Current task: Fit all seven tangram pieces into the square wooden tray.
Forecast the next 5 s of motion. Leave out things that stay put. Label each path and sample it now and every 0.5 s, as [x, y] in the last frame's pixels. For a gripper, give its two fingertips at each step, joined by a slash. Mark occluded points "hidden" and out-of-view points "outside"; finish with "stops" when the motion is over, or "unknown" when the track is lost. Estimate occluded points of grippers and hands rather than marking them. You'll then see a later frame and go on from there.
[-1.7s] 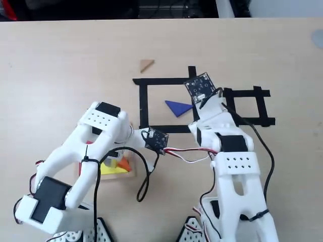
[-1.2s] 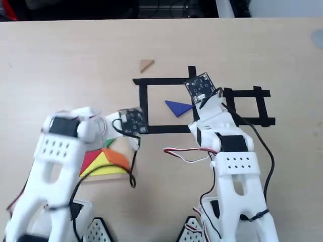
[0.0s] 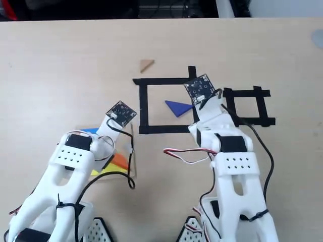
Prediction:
orange parallelogram piece: [117, 160] [117, 160] [120, 160] [120, 160] [120, 160] [120, 160] [120, 160] [121, 154] [121, 149] stops
left gripper: [108, 159]/[97, 145] [110, 160]/[99, 146] [114, 162]/[104, 150] [113, 164]/[103, 151] [119, 166]/[108, 153] [120, 166]/[109, 153] [119, 166]/[108, 153] [118, 162]/[109, 148] [116, 158]/[107, 144] [111, 156]/[103, 142] [113, 158]/[106, 143]

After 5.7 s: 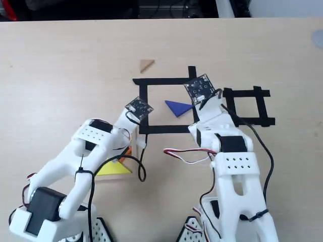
right gripper: [212, 147]/[219, 145] [212, 147]/[219, 145] [212, 147]/[219, 145] [209, 149]/[215, 146] [196, 155]/[201, 151] [199, 153]/[204, 150] [206, 151]/[212, 148] [214, 148]/[220, 147] [217, 147]/[223, 146] [212, 147]/[218, 145] [193, 144]/[199, 141]

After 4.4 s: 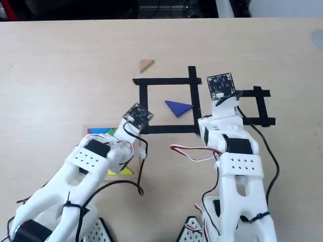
left gripper: [122, 163]/[113, 148] [118, 161]/[110, 147] [129, 173]/[119, 143] [129, 164]/[122, 138] [133, 159]/[124, 136] [134, 155]/[124, 133] [131, 159]/[122, 137] [129, 161]/[121, 138] stops
right gripper: [217, 147]/[223, 146] [193, 144]/[199, 141] [192, 142]/[198, 138] stops

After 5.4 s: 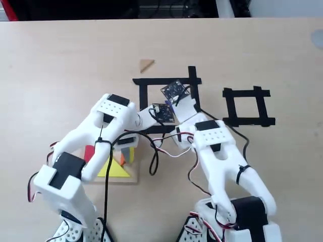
large yellow triangle: [107, 168] [104, 164] [110, 164] [110, 163] [108, 160] stops
large red triangle: [93, 153] [93, 148] [97, 148] [97, 148] [98, 143] stops
orange parallelogram piece: [123, 152] [123, 148] [127, 147] [128, 146] [124, 137] [123, 137] [123, 136] [123, 135] [123, 136] [123, 136] [124, 139]
left gripper: [129, 161]/[122, 139] [129, 156]/[124, 137] [134, 155]/[128, 136] [136, 152]/[128, 135] [129, 138]/[120, 128] [110, 136]/[102, 127] [70, 139]/[62, 131] [21, 173]/[14, 172] [23, 187]/[16, 188] [24, 194]/[18, 195] [24, 195]/[18, 196]
right gripper: [192, 142]/[198, 138] [192, 142]/[198, 138] [192, 142]/[198, 138] [192, 142]/[198, 138] [192, 141]/[198, 137] [190, 139]/[196, 135] [184, 135]/[190, 131] [156, 128]/[163, 124] [135, 127]/[144, 121] [120, 135]/[132, 126] [116, 143]/[130, 132]

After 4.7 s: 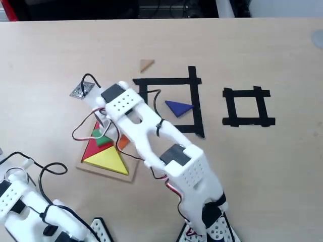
square wooden tray: [112, 150] [111, 150] [106, 155] [106, 156] [106, 156] [106, 156] [106, 156] [106, 156] [109, 154] [112, 153] [114, 154]
large yellow triangle: [108, 160] [107, 160] [104, 166] [104, 167] [104, 167] [104, 167] [104, 167] [104, 167] [107, 165] [110, 164] [111, 166]
large red triangle: [98, 143] [97, 143] [92, 150] [92, 151] [92, 151] [92, 151] [92, 151] [92, 151] [95, 149] [97, 148] [98, 151]
green square piece: [102, 136] [101, 136] [94, 140] [94, 141] [93, 142] [94, 141] [94, 141] [94, 141] [97, 140] [99, 139] [100, 141]
orange parallelogram piece: [124, 137] [124, 141] [120, 148] [120, 154] [120, 158] [120, 158] [120, 158] [121, 157] [124, 153] [127, 151] [137, 148]
right gripper: [117, 140]/[130, 130] [116, 145]/[130, 134] [113, 150]/[126, 141] [116, 158]/[127, 149] [118, 164]/[128, 155] [117, 164]/[127, 155] [116, 164]/[126, 155] [116, 163]/[126, 153] [120, 159]/[129, 150] [123, 156]/[132, 147] [132, 153]/[142, 144]

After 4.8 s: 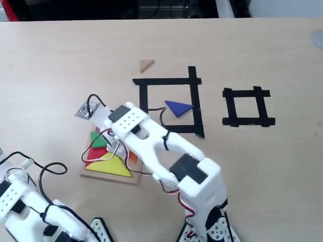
square wooden tray: [113, 154] [116, 155] [118, 157] stops
large yellow triangle: [110, 165] [113, 168] [116, 170] stops
large red triangle: [97, 150] [99, 152] [102, 155] stops
green square piece: [99, 139] [100, 143] [101, 146] stops
orange parallelogram piece: [128, 150] [151, 145] [174, 139] [180, 138] [182, 139] [186, 137] [187, 134] [189, 131] [188, 123] [190, 122] [187, 128]
right gripper: [123, 155]/[133, 146] [146, 149]/[157, 141] [169, 142]/[180, 136] [175, 141]/[187, 136] [176, 141]/[188, 136] [182, 141]/[192, 133] [184, 139]/[192, 129] [183, 134]/[194, 127] [182, 127]/[194, 122] [184, 124]/[196, 122] [181, 128]/[194, 127]

